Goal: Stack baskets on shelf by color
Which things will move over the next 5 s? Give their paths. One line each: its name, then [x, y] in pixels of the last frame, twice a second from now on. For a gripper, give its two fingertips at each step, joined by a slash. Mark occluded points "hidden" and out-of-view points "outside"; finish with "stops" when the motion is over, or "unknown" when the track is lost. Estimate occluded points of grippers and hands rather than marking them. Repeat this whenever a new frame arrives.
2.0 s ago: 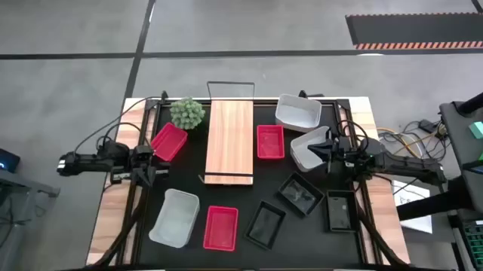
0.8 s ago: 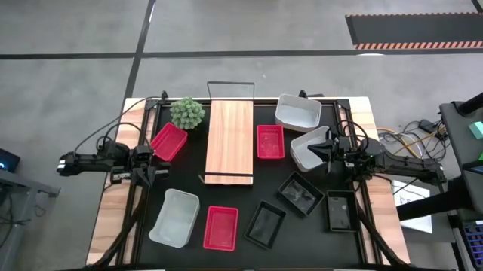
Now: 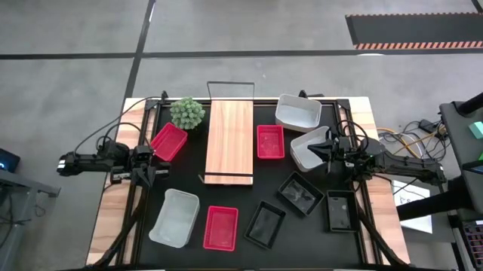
robot's right gripper: [303, 149]/[303, 149] [303, 149]/[303, 149] [303, 149]/[303, 149] [303, 149]/[303, 149] [303, 149]/[303, 149] [305, 146]/[305, 145] [305, 145]/[305, 145] [311, 137]/[311, 137] [302, 135]/[302, 135] stops

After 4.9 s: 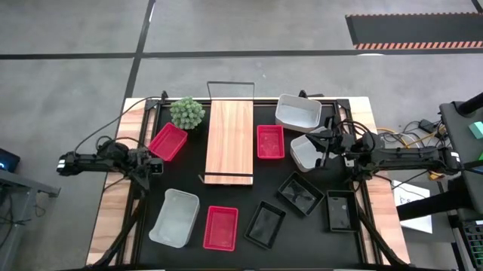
robot's left gripper: [153, 191]/[153, 191] [178, 136]/[178, 136] [172, 122]/[172, 122] [189, 130]/[189, 130] [206, 141]/[206, 141] [181, 152]/[181, 152] [176, 153]/[177, 154] [176, 148]/[182, 153] [176, 146]/[181, 150] [176, 150]/[176, 150] [173, 150]/[173, 150]

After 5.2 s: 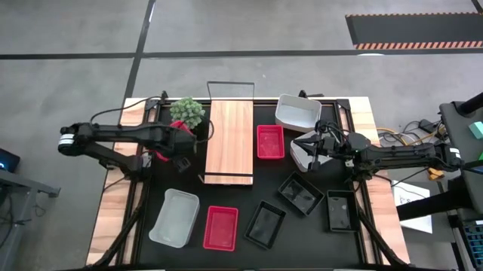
red plastic basket: [173, 140] [208, 127] [229, 117] [233, 111] stops
robot's left gripper: [179, 152]/[179, 152] [207, 144]/[207, 144] [225, 125]/[225, 125] [229, 120]/[229, 120] [229, 118]/[229, 118] [229, 117]/[229, 117] [228, 117]/[228, 117] [228, 118]/[228, 118] [228, 116]/[228, 120] [225, 115]/[225, 122] [211, 115]/[211, 115]

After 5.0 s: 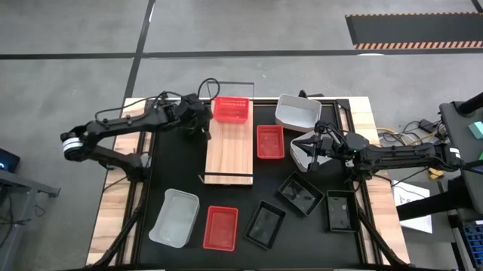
robot's left gripper: [211, 115]/[211, 115] [209, 109]/[209, 109] [210, 111]/[210, 111] [214, 115]/[214, 115] [211, 117]/[211, 117] [221, 141]/[221, 141] [218, 133]/[218, 133] [213, 132]/[213, 132] [207, 131]/[207, 131] stops
robot's right gripper: [292, 142]/[292, 142] [292, 141]/[292, 141] [292, 140]/[292, 140] [292, 140]/[292, 140] [292, 141]/[292, 141] [291, 146]/[291, 146] [281, 141]/[281, 141] [283, 131]/[283, 131] [288, 126]/[288, 124] [293, 128]/[294, 122] [294, 129]/[294, 127]

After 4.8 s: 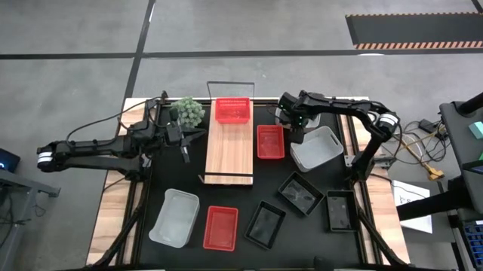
white plastic basket: [298, 113] [303, 111] [285, 112] [265, 126] [246, 140] [239, 147] [238, 149] [238, 149] [237, 149] [231, 152] [230, 154]
robot's left gripper: [206, 130]/[206, 130] [206, 130]/[206, 130] [206, 130]/[206, 130] [206, 130]/[206, 130] [205, 129]/[205, 129] [204, 129]/[204, 129] [205, 129]/[205, 129] [203, 144]/[203, 144] [206, 151]/[206, 151] [208, 160]/[208, 160] [202, 156]/[202, 156]
robot's right gripper: [293, 130]/[294, 125] [301, 122]/[301, 122] [284, 121]/[284, 121] [261, 146]/[261, 146] [240, 155]/[240, 155] [238, 163]/[238, 163] [250, 153]/[250, 148] [271, 139]/[271, 139] [259, 146]/[259, 146] [256, 150]/[256, 150] [258, 152]/[258, 152]

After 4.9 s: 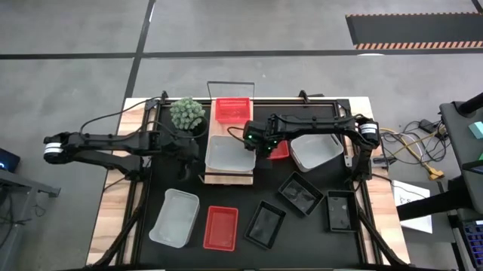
robot's left gripper: [202, 161]/[202, 161] [205, 128]/[205, 128] [211, 135]/[211, 135] [209, 142]/[209, 142] [205, 139]/[205, 139] [203, 133]/[203, 133] [203, 133]/[203, 133] [205, 129]/[205, 129] stops
robot's right gripper: [256, 153]/[256, 153] [259, 133]/[259, 133] [249, 134]/[249, 134] [248, 137]/[248, 137] [246, 125]/[246, 125] [233, 120]/[233, 120] [229, 115]/[229, 115] [242, 122]/[242, 122] [261, 150]/[261, 149] [280, 177]/[281, 173] [285, 204]/[287, 196]

